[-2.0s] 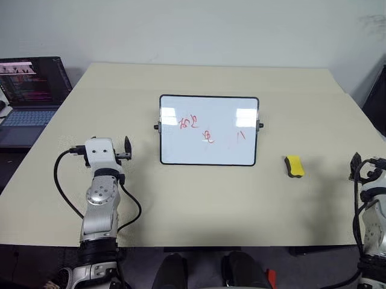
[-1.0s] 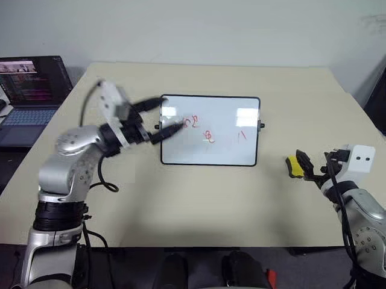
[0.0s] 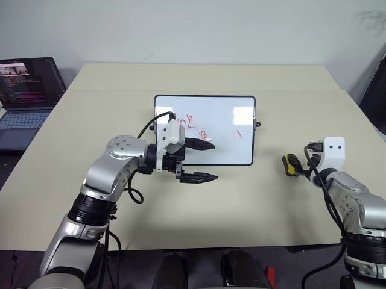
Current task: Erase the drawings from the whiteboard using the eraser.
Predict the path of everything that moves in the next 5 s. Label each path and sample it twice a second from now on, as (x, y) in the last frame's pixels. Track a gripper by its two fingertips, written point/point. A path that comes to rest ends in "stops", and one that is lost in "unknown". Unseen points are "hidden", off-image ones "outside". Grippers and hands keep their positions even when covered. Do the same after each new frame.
yellow and black eraser: (294, 166) (294, 166) (294, 165) (295, 164) (271, 157) (224, 126) hidden hidden hidden hidden hidden
left gripper: (216, 148)/(218, 177) (216, 148)/(218, 178) (215, 149)/(218, 179) (212, 151)/(217, 179) (170, 140)/(185, 160) (151, 131)/(170, 147) (149, 135)/(169, 149) (148, 138)/(167, 151) (150, 135)/(169, 149) (154, 137)/(173, 151) (156, 138)/(175, 152)
right gripper: (287, 154)/(318, 153) (280, 158)/(309, 157) (283, 158)/(304, 156) (285, 157)/(301, 155) (259, 152)/(276, 149) (213, 126)/(227, 117) (197, 125)/(210, 116) (180, 124)/(192, 115) (180, 132)/(190, 121) (178, 133)/(188, 122) (175, 129)/(185, 117)

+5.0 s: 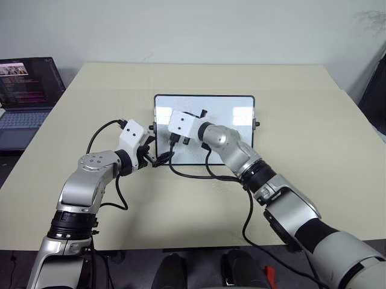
left gripper: (156, 138)/(175, 152) (157, 138)/(176, 152) (159, 138)/(177, 152) (159, 138)/(178, 152) (160, 138)/(179, 152) (162, 138)/(180, 152) (163, 138)/(181, 152) stops
right gripper: (175, 129)/(185, 117) (176, 129)/(186, 117) (182, 131)/(191, 119) (185, 127)/(195, 116) (189, 123)/(199, 113) (188, 126)/(199, 116) (187, 129)/(198, 119) (191, 121)/(201, 110) (187, 138)/(196, 126) (188, 122)/(198, 111) (182, 131)/(191, 119)

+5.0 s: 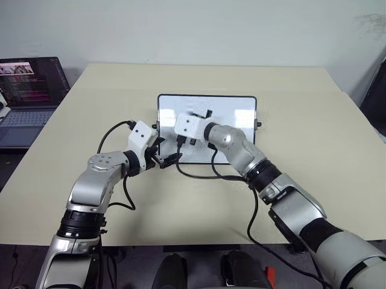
yellow and black eraser: hidden hidden hidden (242, 151) (220, 138) (213, 131) hidden hidden hidden hidden hidden
left gripper: (165, 139)/(183, 154) (165, 140)/(183, 154) (166, 139)/(183, 154) (165, 138)/(182, 154) (172, 141)/(187, 158) (174, 147)/(187, 165) (173, 152)/(186, 171) (173, 154)/(186, 172) stops
right gripper: (182, 131)/(191, 119) (201, 136)/(210, 124) (215, 143)/(225, 132) (230, 151)/(241, 141) (209, 139)/(220, 129) (202, 133)/(213, 123) (198, 134)/(209, 123) (205, 130)/(216, 119) (198, 143)/(207, 131) (202, 142)/(212, 130) (206, 146)/(215, 134)

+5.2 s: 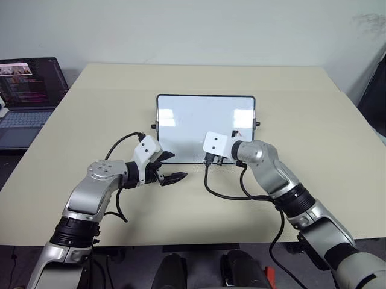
yellow and black eraser: hidden hidden hidden hidden (241, 139) (256, 147) (249, 134) (242, 144) hidden hidden hidden
left gripper: (175, 155)/(188, 173) (175, 155)/(188, 174) (176, 155)/(188, 174) (177, 150)/(190, 169) (184, 140)/(198, 159) (193, 137)/(206, 156) (195, 138)/(207, 157) (191, 140)/(204, 159) (187, 143)/(200, 162) stops
right gripper: (207, 148)/(216, 136) (206, 147)/(215, 136) (208, 147)/(217, 135) (213, 137)/(224, 126) (229, 138)/(243, 129) (246, 146)/(259, 138) (240, 134)/(253, 125) (233, 141)/(245, 131) (237, 135)/(249, 124) (240, 132)/(252, 122) (237, 136)/(249, 126)

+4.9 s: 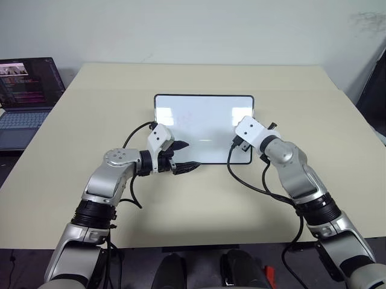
yellow and black eraser: hidden hidden hidden hidden hidden hidden (229, 124) (260, 141) (290, 161) (290, 164) (289, 164)
left gripper: (189, 144)/(201, 163) (189, 144)/(201, 164) (190, 145)/(202, 164) (184, 144)/(196, 162) (173, 139)/(188, 155) (174, 135)/(190, 151) (187, 131)/(200, 150) (221, 136)/(230, 160) (253, 145)/(258, 173) (250, 144)/(257, 170) (197, 128)/(214, 146)
right gripper: (237, 134)/(249, 124) (237, 144)/(249, 134) (218, 134)/(230, 123) (196, 134)/(207, 123) (183, 128)/(193, 117) (191, 122)/(202, 111) (210, 124)/(223, 114) (249, 138)/(264, 132) (280, 152)/(297, 150) (281, 153)/(301, 151) (276, 147)/(306, 144)

